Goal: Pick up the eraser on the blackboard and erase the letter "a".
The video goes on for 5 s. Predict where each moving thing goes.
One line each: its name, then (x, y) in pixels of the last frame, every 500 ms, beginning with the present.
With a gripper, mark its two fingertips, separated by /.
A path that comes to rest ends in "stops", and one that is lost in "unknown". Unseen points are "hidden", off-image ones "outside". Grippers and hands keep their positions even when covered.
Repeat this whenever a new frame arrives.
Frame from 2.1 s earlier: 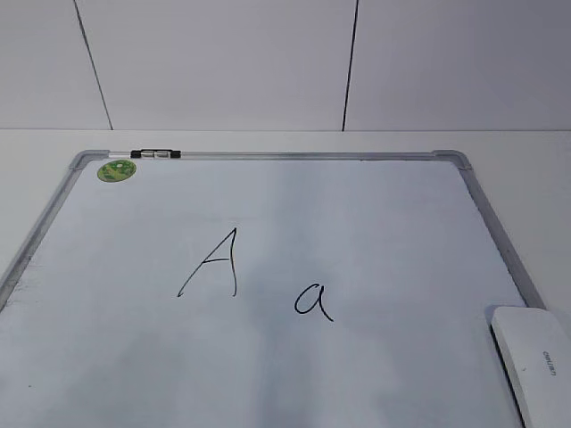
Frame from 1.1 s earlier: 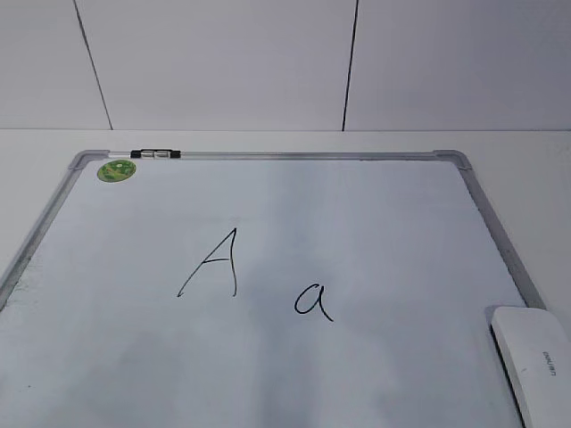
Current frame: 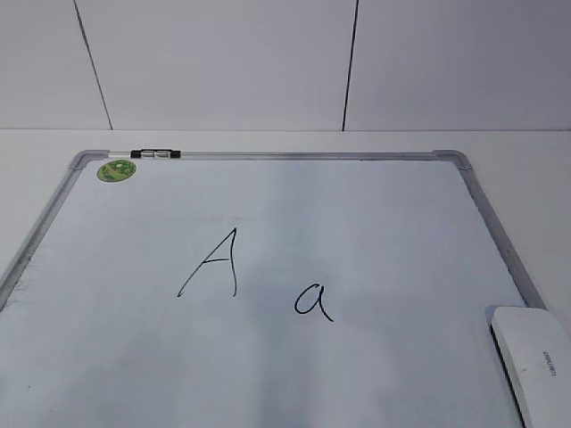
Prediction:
robot's right gripper: outside outside outside outside outside (552, 319)/outside (558, 333)/outside (569, 360)/outside outside (561, 381)/outside (521, 352)/outside

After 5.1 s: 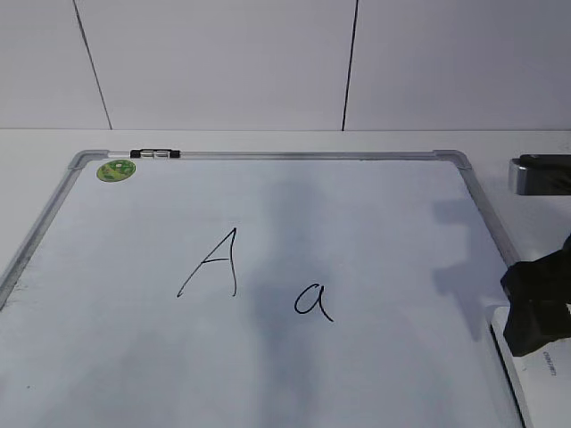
robot's right gripper: (518, 350)/outside (530, 349)/outside (536, 354)/outside (543, 378)/outside (522, 387)/outside (524, 368)/outside (519, 364)/outside (515, 364)/outside (515, 370)/outside (510, 382)/outside (508, 385)/outside

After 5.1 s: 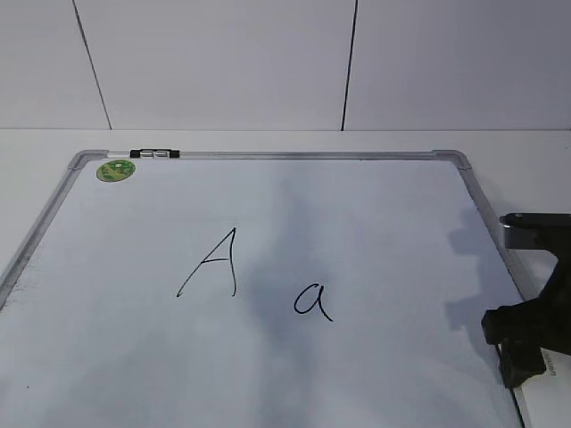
white rectangular eraser: (543, 372) (543, 372) (543, 372) (543, 372) (547, 369) (550, 361) (550, 351) (543, 347) (535, 351) (538, 347) (537, 337)
robot's left gripper: outside outside outside outside outside outside outside outside outside outside outside/(17, 245)
robot's right gripper: (509, 384)/outside (514, 384)/outside (515, 384)/outside (516, 384)/outside (519, 379)/outside (526, 378)/outside (522, 346)/outside (523, 348)/outside (506, 352)/outside (514, 358)/outside (511, 331)/outside

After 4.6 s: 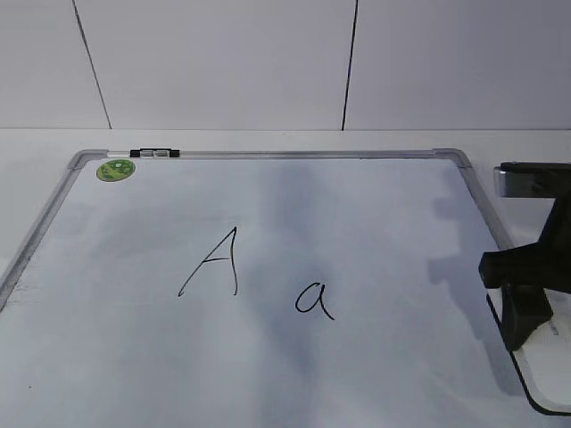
white rectangular eraser: (540, 346) (536, 335) (535, 333) (534, 333) (534, 333) (534, 333) (534, 333) (537, 331) (499, 307) (445, 287) (397, 292)
robot's left gripper: outside (3, 242)/(27, 243) (13, 227)/(35, 227) (23, 248)/(44, 247) (25, 252)/(46, 251) (28, 256)/(49, 255) (39, 256)/(42, 256) stops
robot's right gripper: (515, 350)/outside (511, 331)/outside (511, 332)/outside (511, 332)/outside (511, 332)/outside (511, 332)/outside (512, 332)/outside (516, 333)/outside (473, 289)/(533, 277) (423, 284)/(477, 268) (362, 301)/(411, 280)

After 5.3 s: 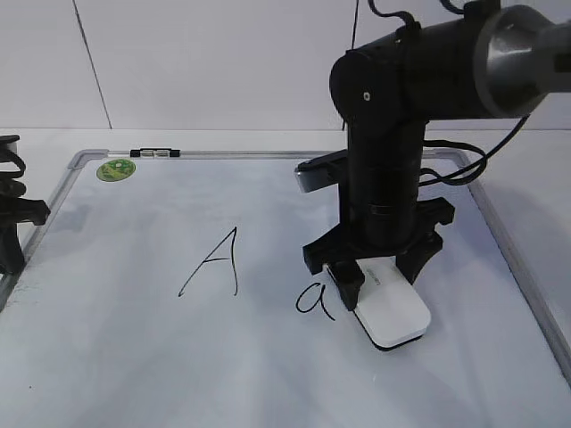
white rectangular eraser: (377, 299) (370, 301) (363, 304) (340, 321) (327, 333) (327, 333) (336, 324) (355, 306) (373, 263) (419, 177) (492, 108)
robot's right gripper: (353, 305)/(401, 284) (344, 311)/(391, 290) (338, 315)/(384, 293) (313, 335)/(360, 308) (299, 350)/(345, 319) (302, 347)/(348, 315) (317, 330)/(364, 306) (333, 316)/(380, 296) (345, 262)/(393, 243) (377, 182)/(432, 163) (444, 99)/(512, 84)

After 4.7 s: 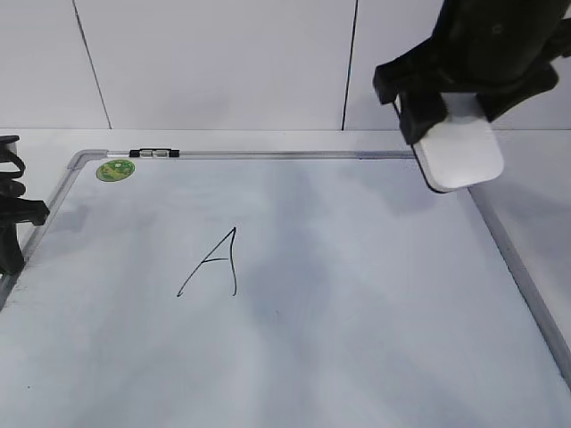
white rectangular eraser: (449, 137) (526, 88) (562, 105) (558, 153) (525, 198) (501, 229) (488, 243) (485, 246) stops
robot's right gripper: (408, 138)/(470, 120) (486, 82)/(558, 70) (534, 99)/outside (509, 163)/outside (484, 222)/(541, 217) (472, 230)/(524, 229) (463, 244)/(513, 243) (460, 245)/(509, 244) stops

